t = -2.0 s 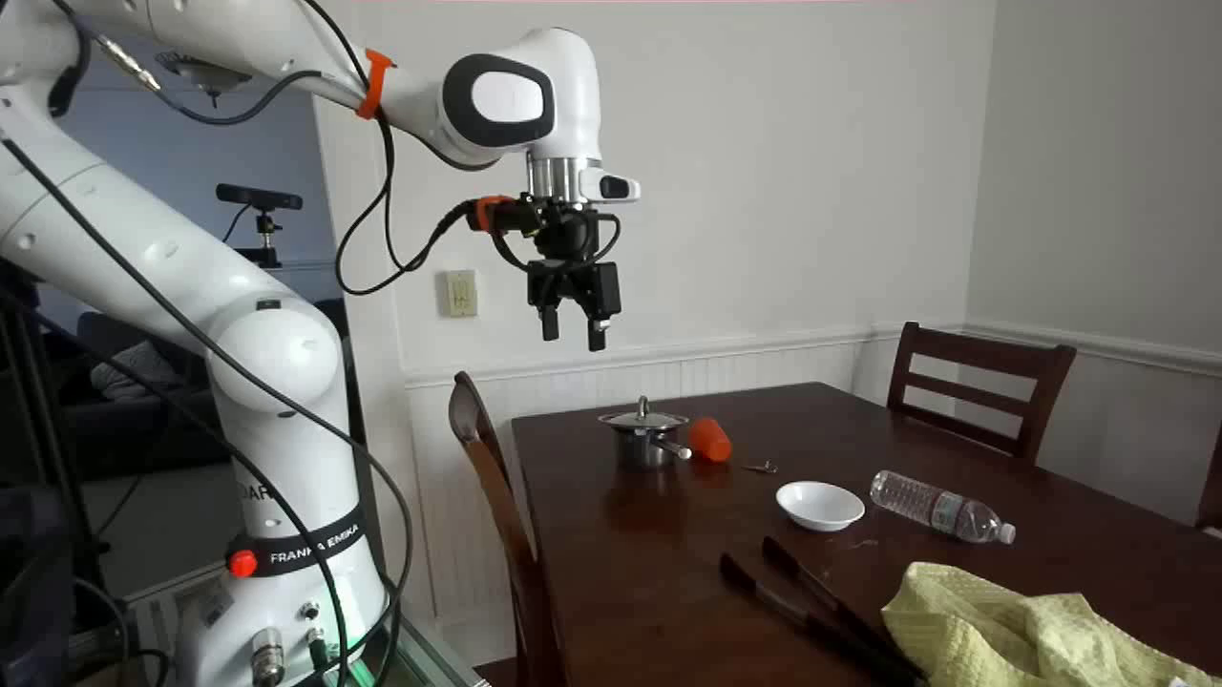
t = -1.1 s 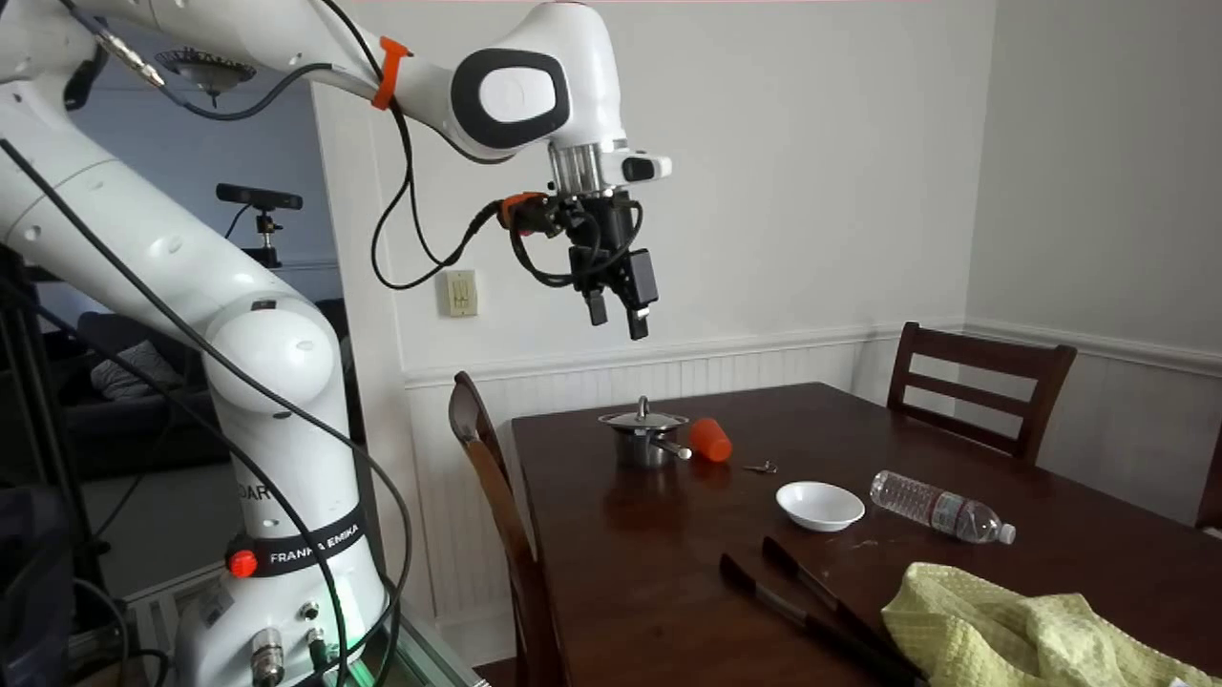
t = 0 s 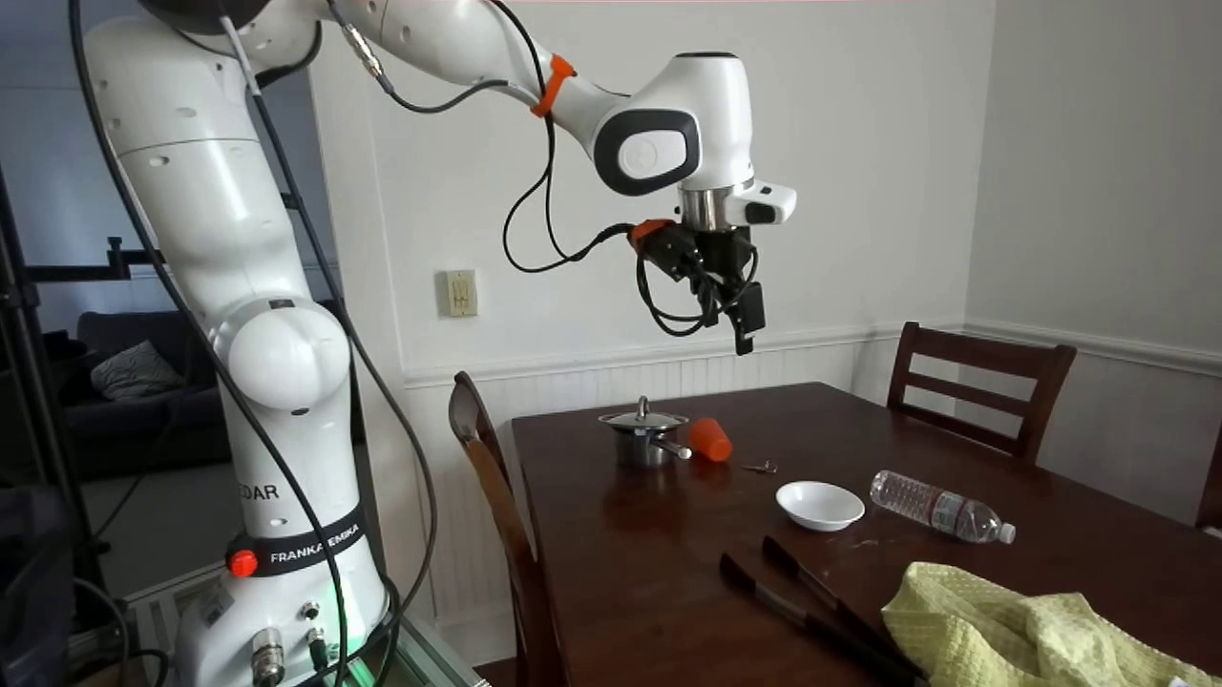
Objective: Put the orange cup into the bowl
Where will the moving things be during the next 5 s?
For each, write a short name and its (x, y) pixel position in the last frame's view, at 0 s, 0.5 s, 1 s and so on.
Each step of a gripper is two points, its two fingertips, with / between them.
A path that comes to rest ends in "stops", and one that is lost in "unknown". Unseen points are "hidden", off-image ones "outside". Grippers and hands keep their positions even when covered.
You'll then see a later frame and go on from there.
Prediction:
gripper: (745, 353)/(714, 328) (730, 362)/(715, 339) (732, 357)/(726, 351) (709, 360)/(698, 363) (714, 358)/(701, 361) (712, 371)/(697, 373) (721, 406)/(699, 408) stops

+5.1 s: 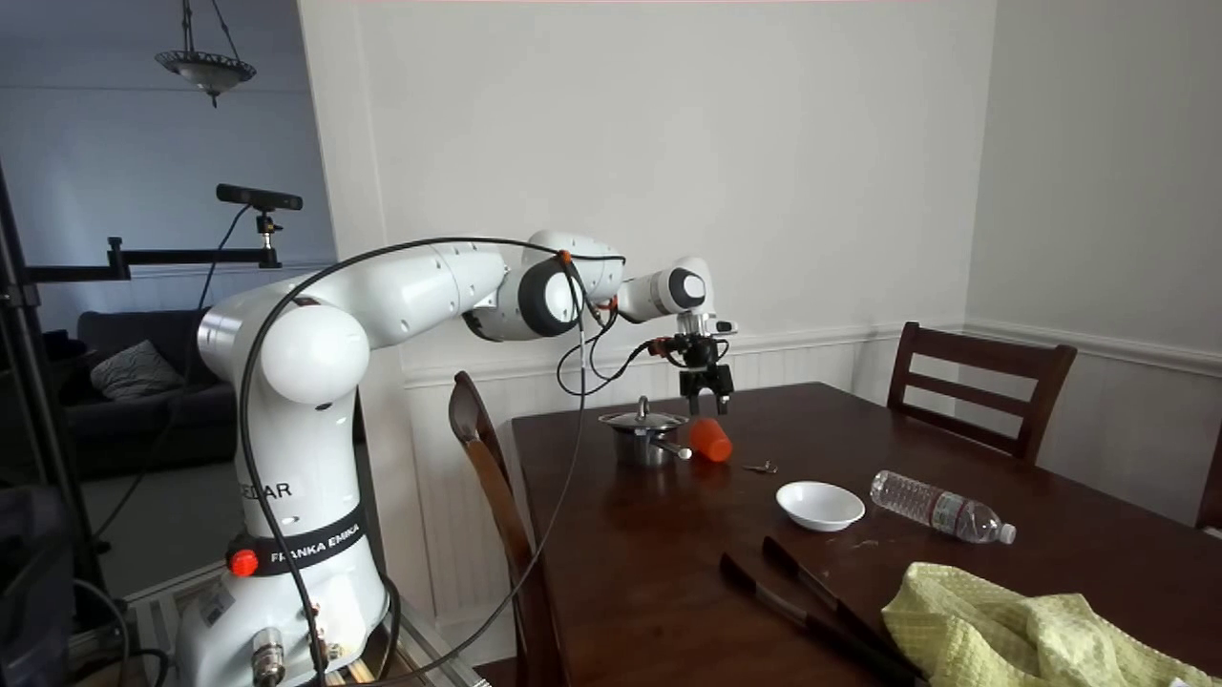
orange cup: (710, 441) (710, 441) (710, 441) (726, 450) (726, 445) (752, 411) (779, 417) (781, 418) (785, 411) (800, 427) (815, 443)
gripper: (722, 413)/(697, 414) (725, 414)/(702, 413) (719, 433)/(702, 432) (719, 441)/(713, 443) (723, 436)/(722, 437) (750, 405)/(749, 405) (778, 420)/(777, 419) (780, 424)/(779, 422) (785, 408)/(785, 407) (807, 436)/(808, 434) (807, 447)/(807, 445)

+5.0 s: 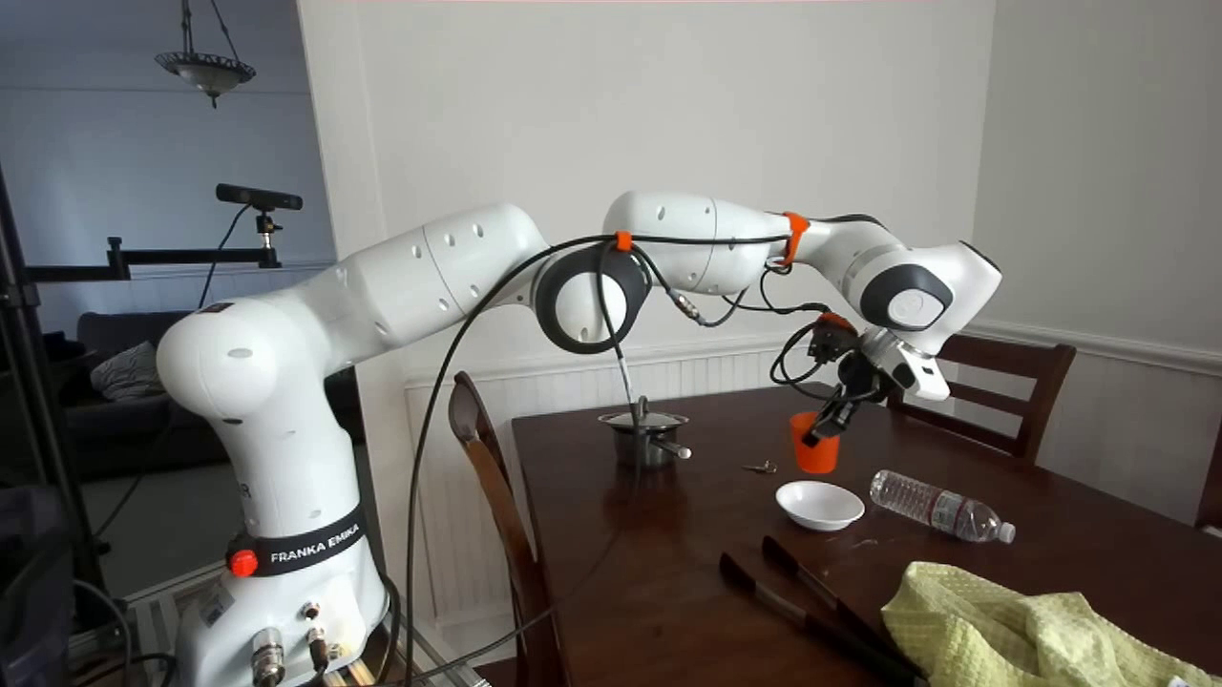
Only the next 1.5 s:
orange cup: (815, 443) (810, 465) (814, 481) (819, 490)
gripper: (807, 447)/(807, 445) (799, 470)/(799, 468) (804, 483)/(805, 482) (803, 492)/(808, 485)

